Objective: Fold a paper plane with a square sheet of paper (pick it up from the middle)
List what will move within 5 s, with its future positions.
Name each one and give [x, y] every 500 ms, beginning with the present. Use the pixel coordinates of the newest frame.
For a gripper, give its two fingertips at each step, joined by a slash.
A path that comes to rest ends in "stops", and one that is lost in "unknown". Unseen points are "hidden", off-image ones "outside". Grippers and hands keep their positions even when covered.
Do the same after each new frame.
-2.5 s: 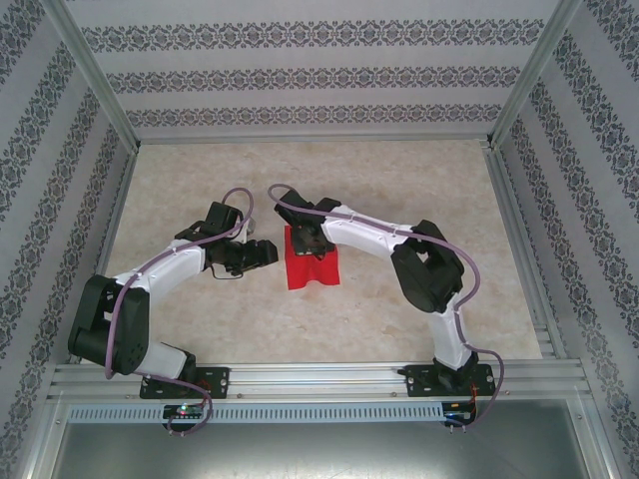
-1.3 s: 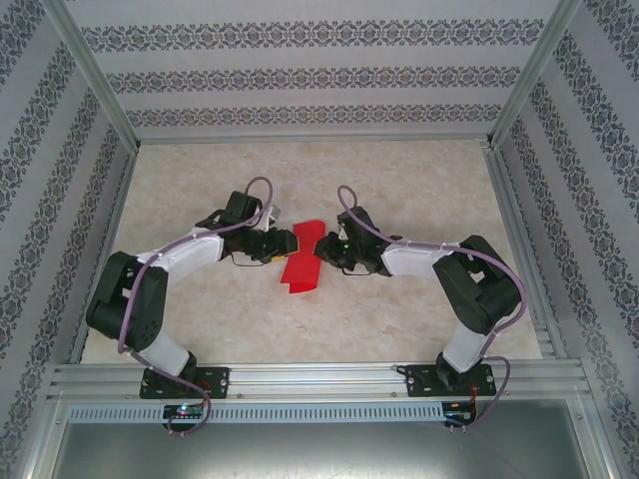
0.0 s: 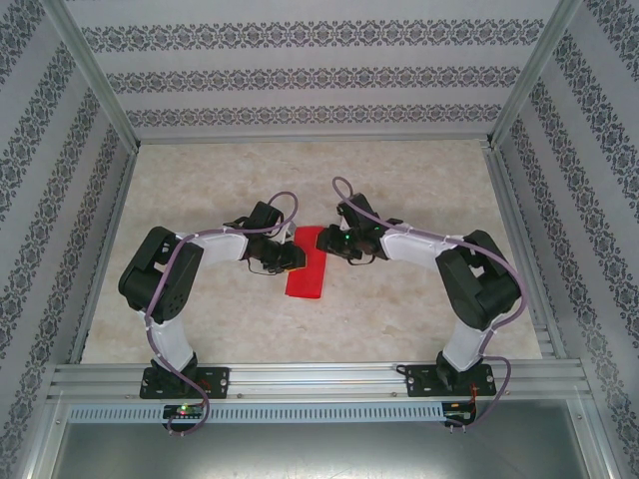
robot's left gripper: [299, 268]/[306, 266] [300, 264]/[307, 262] [290, 248]/[302, 245] [291, 251]/[298, 249] [292, 255]/[293, 255] [287, 260]/[288, 260] [288, 263]/[289, 263] [290, 261]/[291, 260] [292, 257]/[294, 256] [291, 255]/[297, 254] [284, 253]/[294, 252]

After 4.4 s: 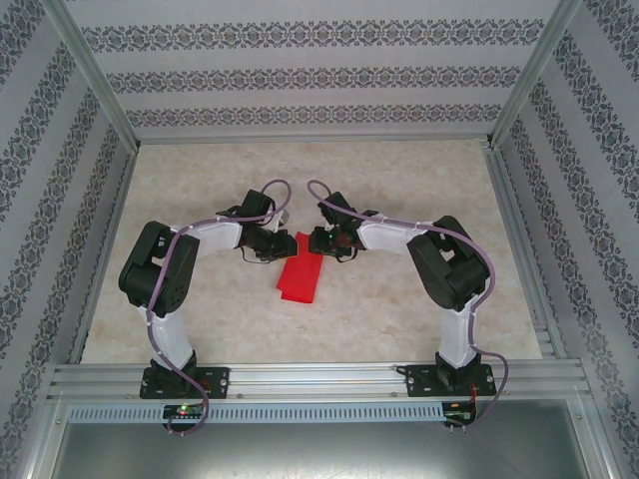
robot's left gripper: [292, 255]/[297, 254] [285, 254]/[295, 252] [278, 257]/[287, 256] [279, 260]/[286, 259] [281, 261]/[287, 260] [288, 267]/[292, 266] [290, 269]/[294, 268] [287, 264]/[291, 262] [284, 269]/[288, 267] [288, 271]/[291, 270] [290, 274]/[293, 273]

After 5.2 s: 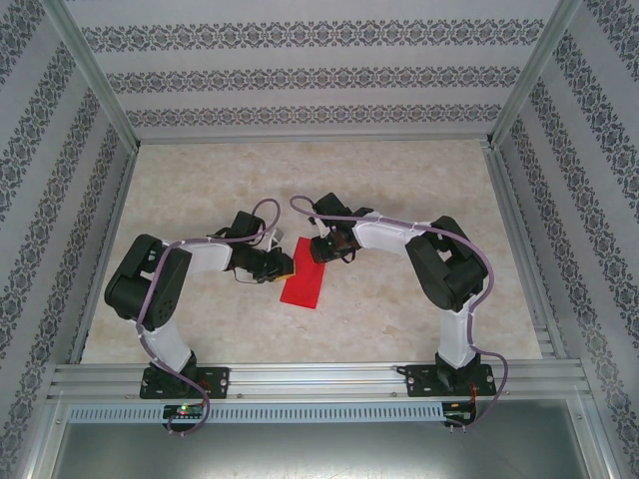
robot's right gripper: [317, 257]/[326, 254] [316, 257]/[326, 254] [329, 261]/[345, 258] [306, 270]/[314, 272] [306, 282]/[312, 284] [311, 284]/[317, 286] [304, 287]/[311, 288] [315, 296]/[322, 297] [303, 291]/[305, 292] [311, 303]/[312, 304] [312, 308]/[313, 308]

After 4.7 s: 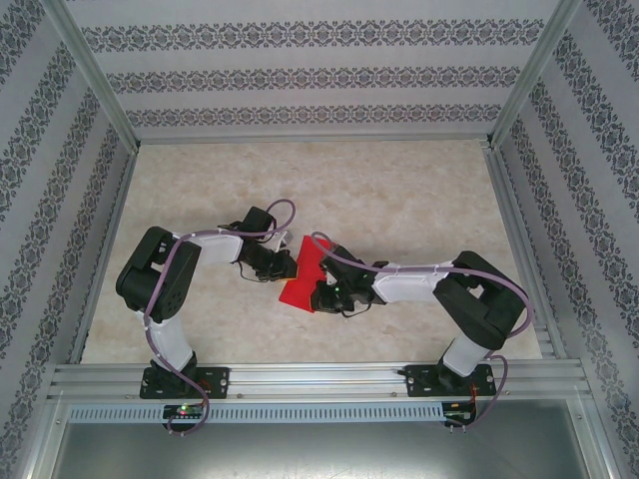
robot's right gripper: [314, 308]/[315, 308] [304, 302]/[304, 302] [314, 313]/[315, 313] [314, 285]/[314, 286] [325, 278]/[325, 278] [333, 265]/[333, 266] [322, 265]/[322, 265] [340, 262]/[340, 262] [339, 250]/[339, 250] [335, 253]/[335, 253] [352, 245]/[352, 245]

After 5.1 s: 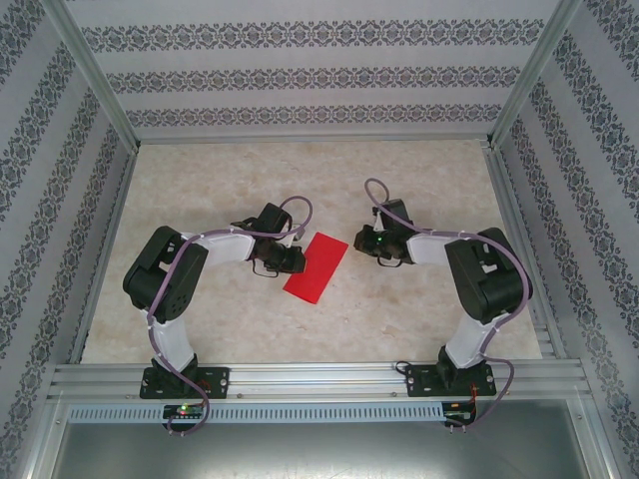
red paper sheet: [316, 267] [316, 267] [316, 267] [316, 266] [316, 266] [315, 266] [313, 252] [312, 237] [312, 230] [312, 235] [313, 243]
robot's left gripper: [297, 272]/[301, 273] [298, 273]/[301, 273] [298, 272]/[301, 273] [300, 271]/[304, 271] [300, 271]/[304, 271] [299, 271]/[306, 271] [280, 266]/[296, 263] [281, 261]/[296, 253] [288, 255]/[297, 249] [290, 255]/[290, 255] [298, 268]/[298, 267]
robot's right gripper: [356, 243]/[356, 243] [334, 244]/[334, 244] [352, 243]/[353, 243] [338, 259]/[345, 263] [328, 258]/[335, 263] [323, 258]/[327, 261] [321, 249]/[321, 249] [324, 227]/[324, 227] [324, 220]/[324, 220] [323, 222]/[323, 222] [319, 235]/[319, 236]

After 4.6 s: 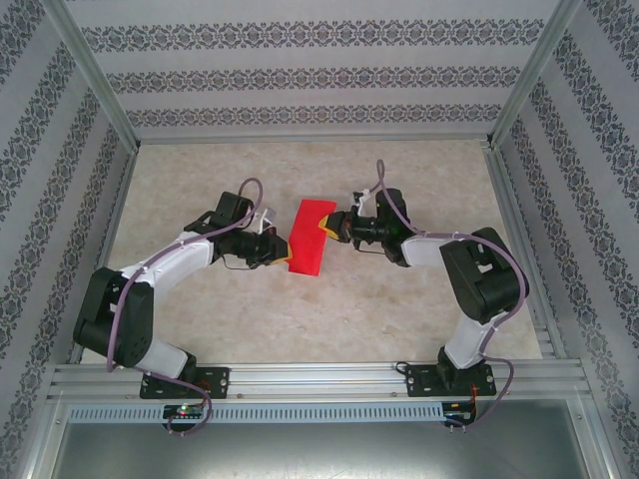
red paper sheet: [312, 237] [313, 245] [315, 254] [316, 254] [317, 253] stops
robot's left gripper: [291, 256]/[292, 256] [302, 270]/[302, 270] [309, 266]/[309, 266] [315, 260]/[316, 260] [318, 264]/[318, 263] stops
robot's right gripper: [320, 225]/[321, 225] [320, 238]/[321, 239] [328, 244]/[328, 244] [330, 247]/[330, 247] [331, 244]/[338, 247] [341, 233]/[350, 236] [338, 238]/[342, 240] stops

